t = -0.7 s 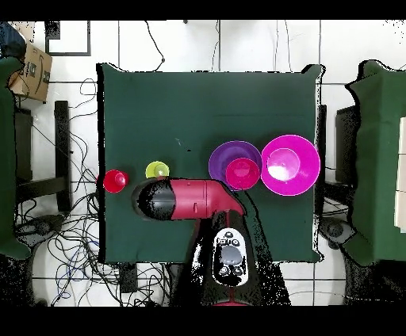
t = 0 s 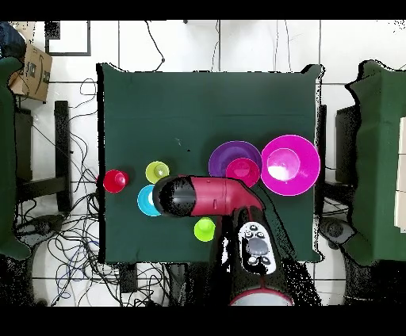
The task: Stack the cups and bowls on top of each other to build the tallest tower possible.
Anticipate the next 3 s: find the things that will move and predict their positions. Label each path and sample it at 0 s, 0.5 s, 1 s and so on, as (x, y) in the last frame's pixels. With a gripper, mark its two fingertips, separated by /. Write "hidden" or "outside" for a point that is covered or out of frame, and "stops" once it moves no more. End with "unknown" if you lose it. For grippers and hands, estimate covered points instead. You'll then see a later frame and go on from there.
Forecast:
gripper: (185, 185)/(198, 187) (187, 187)/(199, 188) (184, 188)/(197, 189) (185, 185)/(198, 185) (191, 188)/(204, 189) (203, 173)/(216, 174) (216, 158)/(229, 159)

